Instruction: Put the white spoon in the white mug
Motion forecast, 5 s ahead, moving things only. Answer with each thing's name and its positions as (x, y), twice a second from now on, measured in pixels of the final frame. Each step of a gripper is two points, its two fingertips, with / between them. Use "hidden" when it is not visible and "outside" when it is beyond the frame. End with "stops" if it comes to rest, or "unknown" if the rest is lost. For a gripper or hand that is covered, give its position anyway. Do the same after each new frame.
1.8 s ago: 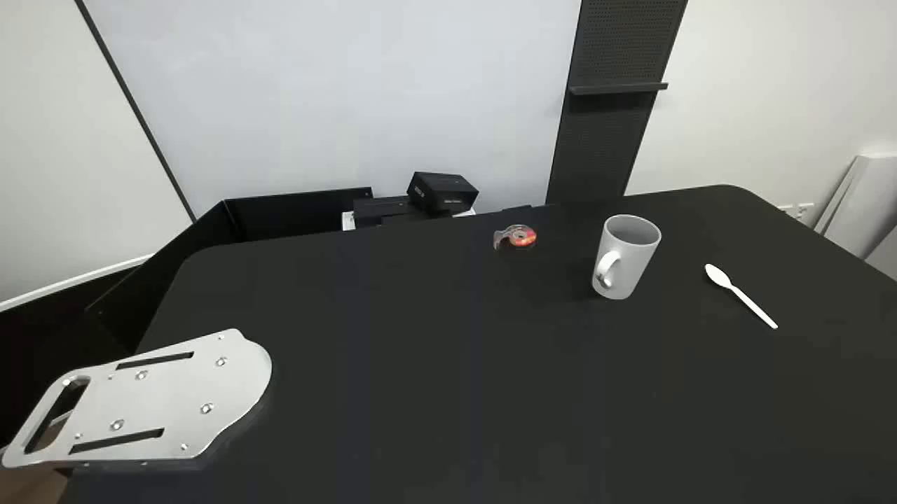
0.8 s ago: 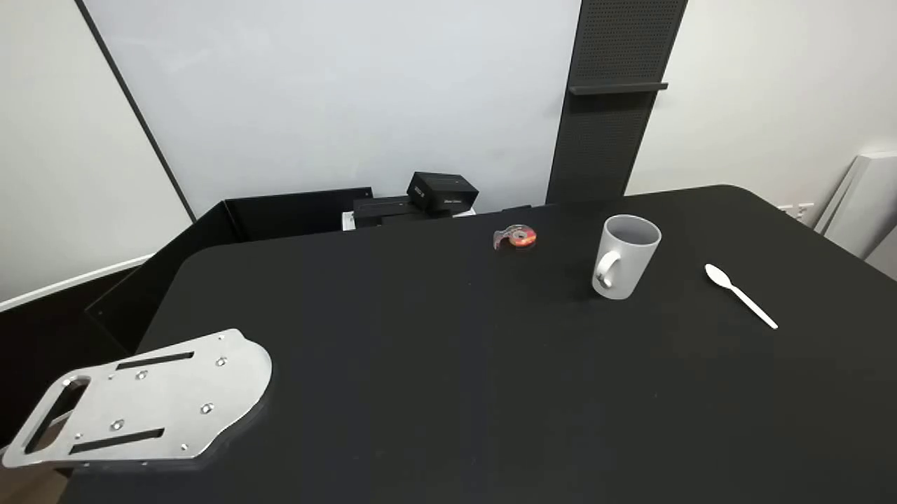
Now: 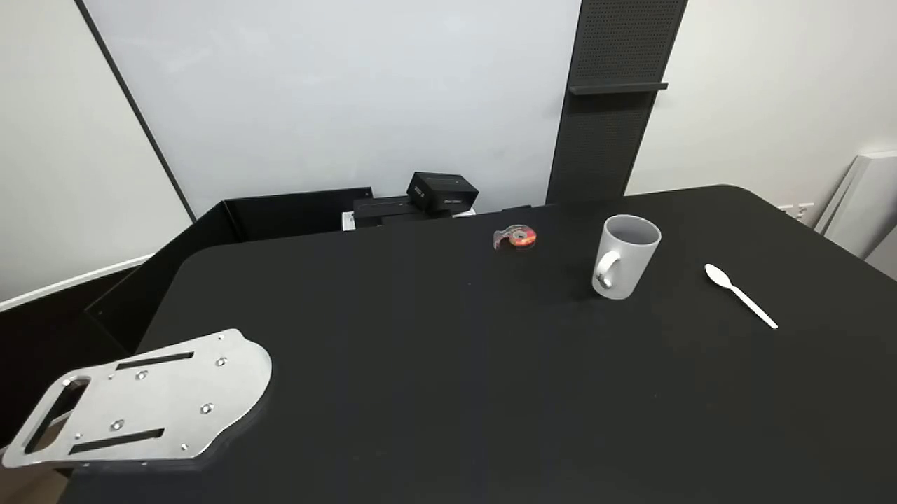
gripper: outside outside outside outside outside outside outside/(878, 166) (870, 190)/(829, 196) (850, 205)/(810, 213) (849, 221)/(809, 231) (818, 259)/(777, 269)

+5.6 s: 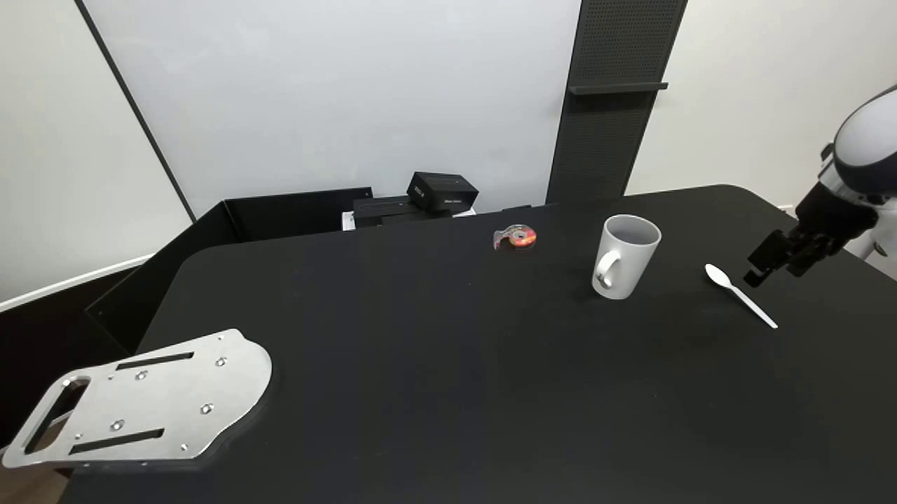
white plastic spoon: (740, 295) (740, 295) (740, 295) (740, 295) (744, 291) (752, 260) (753, 215) (723, 201) (693, 187) (667, 186) (646, 200)
gripper: (792, 272)/(753, 282) (781, 287)/(743, 298) (779, 301)/(742, 313) (767, 310)/(748, 316) (765, 308)/(758, 310) (770, 275)/(762, 275) (771, 222)/(761, 220) (758, 191)/(747, 187) (719, 173)/(707, 168) (673, 175)/(663, 169) (654, 196)/(645, 190)

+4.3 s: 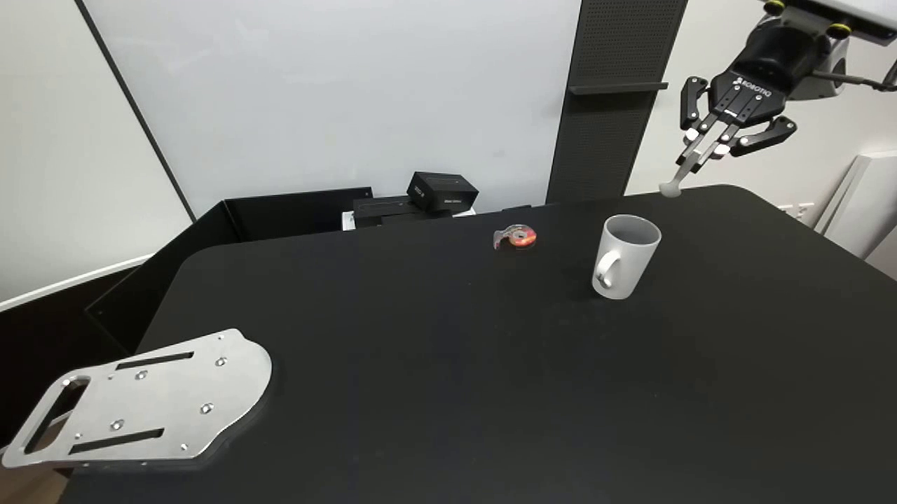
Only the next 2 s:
white plastic spoon: (677, 179) (656, 193) (645, 208) (644, 229) (636, 248)
gripper: (692, 171)/(681, 165) (659, 186)/(649, 180) (653, 206)/(645, 200) (659, 222)/(643, 211) (677, 205)/(632, 177)

